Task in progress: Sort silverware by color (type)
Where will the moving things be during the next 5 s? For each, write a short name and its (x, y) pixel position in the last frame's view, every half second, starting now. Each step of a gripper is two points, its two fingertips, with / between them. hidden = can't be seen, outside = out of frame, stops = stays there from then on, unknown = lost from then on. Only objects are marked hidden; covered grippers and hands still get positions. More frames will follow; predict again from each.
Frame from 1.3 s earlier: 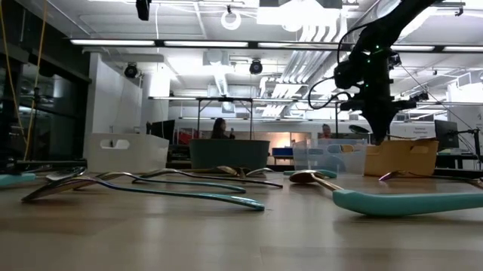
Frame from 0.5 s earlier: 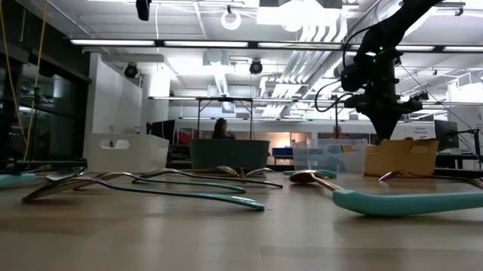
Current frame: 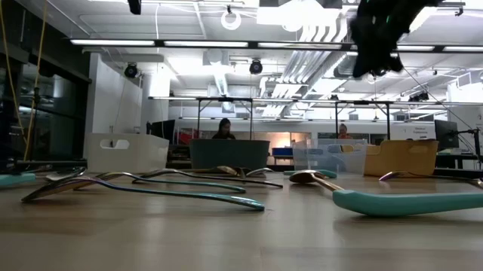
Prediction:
large dark metal spoon: (204, 178) (204, 178) (204, 178) (204, 178) (204, 178) (204, 178) (204, 178) (189, 160) (189, 119) (205, 72) (219, 34)
robot's left gripper: outside outside outside (196, 22)/(196, 16) (209, 103)/(208, 99) (201, 155)/(195, 152) (198, 183)/(192, 186) (188, 181)/(187, 181) (194, 53)/(194, 52) (198, 27)/(198, 27) (225, 31)/(225, 31)
robot's right gripper: (352, 77)/(355, 79) outside outside outside outside outside/(305, 2) outside/(305, 3) outside/(305, 3) outside/(305, 3) outside/(288, 7) (242, 9)/(246, 20)

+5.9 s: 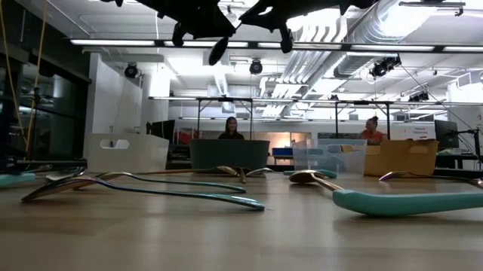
large dark metal spoon: (227, 41) (327, 60) (384, 76) (387, 99) (397, 127) (398, 132) (403, 137) (408, 144) stops
robot's left gripper: (232, 33)/(235, 31) (188, 13)/(193, 5) outside stops
robot's right gripper: (240, 19)/(241, 20) (312, 41)/(312, 41) (363, 49)/(364, 50) (360, 96)/(361, 96) (372, 126)/(372, 126) (376, 126)/(379, 125) (369, 119)/(373, 118) (361, 111)/(369, 110) (323, 31)/(327, 42) (318, 5)/(318, 20) (315, 6)/(314, 21)

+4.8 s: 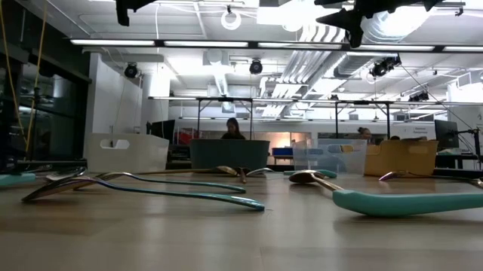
robot's left gripper: outside outside outside outside outside outside (193, 14)/(189, 4) (197, 15)/(192, 8) (198, 3)/outside outside outside
robot's right gripper: (315, 5)/(315, 21) (317, 13)/(317, 28) (318, 18)/(318, 32) (318, 17)/(318, 31) (328, 29)/(328, 42) (327, 17)/(326, 30) (300, 24)/(299, 37) (281, 51)/(282, 62) (281, 45)/(282, 57) (283, 42)/(282, 53) (285, 37)/(282, 48)

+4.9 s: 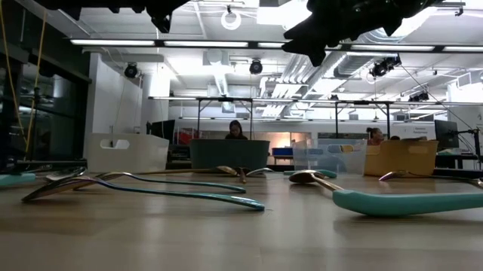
small silver spoon: (21, 172) (21, 172) (21, 172) (21, 172) (21, 172) (21, 172) (21, 172) (21, 172) (21, 172) (31, 165) (57, 148)
robot's left gripper: outside outside (197, 12)/(196, 4) (191, 27)/(188, 17) (112, 111)/(116, 107) outside/(5, 153) outside outside outside (27, 172)/(27, 172) (68, 155)/(68, 155)
robot's right gripper: (285, 37)/(282, 48) (286, 37)/(283, 48) (286, 37)/(283, 48) (285, 39)/(282, 49) (286, 46)/(284, 56) (289, 52)/(287, 61) (289, 52)/(287, 61) (290, 53)/(288, 62) (291, 55)/(289, 65) stops

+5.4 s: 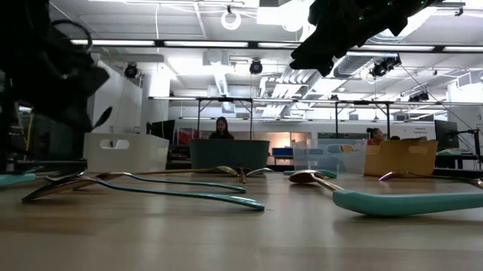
small silver spoon: (77, 134) (155, 49) (189, 33) (202, 33) (215, 32) (228, 32) (230, 37) (239, 48) (259, 62) (298, 70) (326, 74)
robot's left gripper: (91, 127)/(91, 127) (168, 41)/(168, 41) (196, 16)/(196, 16) (200, 15)/(200, 15) (219, 20)/(219, 20) (230, 16)/(230, 16) (230, 17)/(230, 16) (229, 33)/(229, 27) (190, 42)/(188, 35) (178, 36)/(175, 29) (178, 38)/(176, 31)
robot's right gripper: (292, 57)/(291, 67) (291, 55)/(289, 65) (286, 47)/(285, 57) (254, 16)/(251, 28) (222, 28)/(224, 40) (218, 34)/(220, 45) (219, 40)/(219, 41) (224, 47)/(224, 47) (251, 70)/(251, 70) (292, 75)/(292, 75) (320, 77)/(320, 77)

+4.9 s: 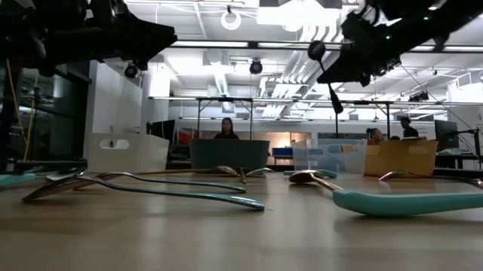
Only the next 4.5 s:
small silver spoon: (325, 75) (328, 71) (330, 67) (332, 65) (332, 65) (342, 77) (366, 113) (381, 137) hidden hidden
robot's right gripper: (317, 82)/(317, 82) (321, 68)/(321, 68) (321, 69)/(321, 69) (323, 71)/(323, 71) (324, 71)/(324, 71) (328, 69)/(328, 69) (370, 127)/(370, 127) (387, 148)/(387, 148) (392, 152)/(394, 150) (345, 90)/(347, 96)

